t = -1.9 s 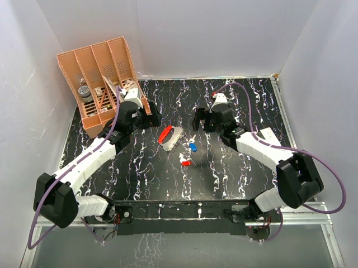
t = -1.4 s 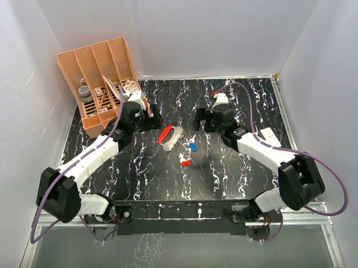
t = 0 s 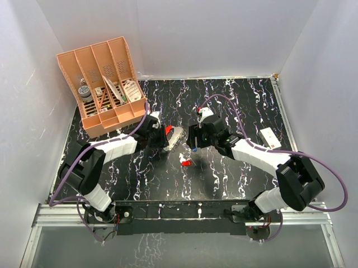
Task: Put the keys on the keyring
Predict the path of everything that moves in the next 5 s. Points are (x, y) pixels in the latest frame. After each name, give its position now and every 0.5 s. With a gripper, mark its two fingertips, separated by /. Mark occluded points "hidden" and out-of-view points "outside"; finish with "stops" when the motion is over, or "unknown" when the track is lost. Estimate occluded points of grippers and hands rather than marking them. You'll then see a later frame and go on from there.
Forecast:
robot's left gripper: (163, 144)/(168, 144) (166, 145)/(170, 145) (166, 146)/(169, 146) (167, 147)/(169, 147) (161, 142)/(171, 141) (155, 137)/(167, 137) (155, 137)/(168, 136) (152, 133)/(165, 132) (148, 134)/(161, 133) (145, 136)/(158, 134) (142, 133)/(158, 130)
robot's right gripper: (187, 142)/(199, 139) (188, 142)/(199, 139) (188, 141)/(199, 139) (188, 141)/(200, 138) (188, 141)/(200, 138) (188, 141)/(200, 138) (187, 144)/(199, 141) (176, 142)/(187, 140) (173, 141)/(182, 140) (175, 139)/(176, 139) (176, 130)/(177, 130)

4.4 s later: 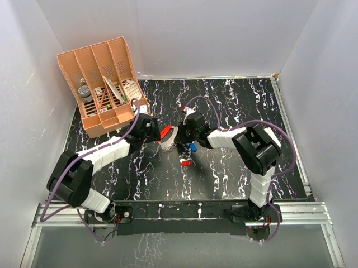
red-handled metal keyring holder: (169, 137) (171, 135) (172, 131) (172, 128) (173, 125) (173, 119) (170, 119) (168, 122) (165, 120) (161, 116) (161, 118)
robot's left gripper: (145, 136)/(158, 134) (142, 134)/(158, 131) (148, 128)/(163, 125) (149, 126)/(164, 122) (152, 120)/(163, 113) (157, 122)/(167, 114) (159, 124)/(168, 115) (162, 123)/(169, 114) (164, 120)/(167, 116) (164, 118)/(165, 116) (164, 122)/(165, 120)
robot's right gripper: (175, 140)/(176, 139) (176, 133)/(177, 133) (175, 122)/(176, 121) (173, 115)/(174, 115) (175, 115)/(176, 115) (177, 108)/(178, 108) (170, 116)/(171, 116) (166, 124)/(167, 124) (165, 123)/(166, 123) (163, 122)/(164, 122) (166, 117)/(173, 116)

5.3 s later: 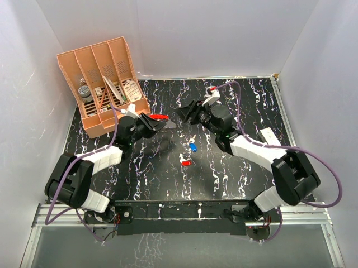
red-handled metal keyring holder: (162, 122) (163, 121) (163, 119) (164, 118) (160, 118) (152, 117) (147, 117) stops
robot's left gripper: (164, 125)/(165, 123) (164, 122)/(165, 121) (166, 122)/(167, 122) (165, 121)/(167, 121) (165, 121)/(166, 121) (152, 118)/(154, 117) (150, 120)/(152, 119) (150, 121)/(152, 120) stops
robot's right gripper: (176, 109)/(184, 108) (190, 121)/(199, 121) (191, 125)/(201, 125) (191, 126)/(200, 125) (189, 128)/(199, 127) (185, 147)/(193, 144) (181, 155)/(189, 152) (182, 159)/(189, 156) (179, 162)/(185, 159) (180, 161)/(183, 160) (180, 160)/(182, 159)

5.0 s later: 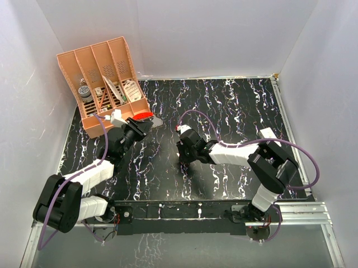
red-handled metal keyring holder: (147, 120) (147, 121) (149, 124) (152, 122) (154, 118) (155, 117) (156, 118) (158, 120) (162, 125) (165, 127) (167, 125)
key with red tag: (184, 161) (182, 158) (182, 153) (178, 145) (174, 137) (171, 137) (172, 138) (177, 136) (184, 137) (185, 140) (183, 144)
robot's left gripper: (150, 123)/(152, 122) (150, 124)/(152, 123) (153, 128)/(155, 126) (155, 125)/(157, 124) (157, 121)/(159, 119) (158, 119)/(159, 117) (159, 121)/(160, 119) (162, 126)/(163, 125) (163, 126)/(165, 126) (168, 129)/(169, 129) (169, 126)/(170, 126)
robot's right gripper: (180, 160)/(182, 159) (183, 153)/(184, 153) (183, 148)/(184, 148) (179, 140)/(180, 140) (172, 133)/(173, 132) (169, 132)/(169, 132) (170, 134)/(170, 133) (174, 131)/(175, 130) (184, 132)/(185, 131) (187, 137)/(187, 136) (183, 139)/(184, 138)

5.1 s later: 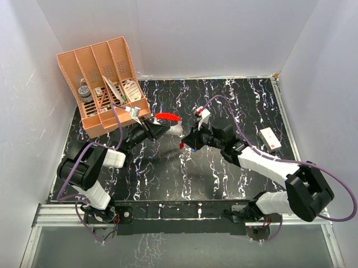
red-handled metal keyring holder: (168, 124) (165, 120) (162, 115) stops
key with red tag: (182, 145) (174, 146) (168, 141) (166, 137) (164, 135) (164, 134) (164, 132) stops
robot's left gripper: (168, 125)/(170, 126) (166, 120)/(167, 121) (162, 116)/(164, 117) stops
robot's right gripper: (181, 140)/(182, 139) (173, 141)/(174, 141) (168, 136)/(169, 135) (166, 133)/(167, 133) (164, 130)/(165, 129) (165, 129)/(165, 129) (164, 127)/(165, 127) stops

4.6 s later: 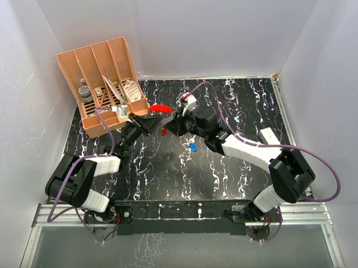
robot's left gripper: (161, 116)/(162, 116) (160, 115)/(162, 116) (160, 115)/(162, 116) (160, 114)/(161, 115) (159, 114)/(161, 114) (158, 112)/(159, 113) (157, 112)/(159, 112) stops

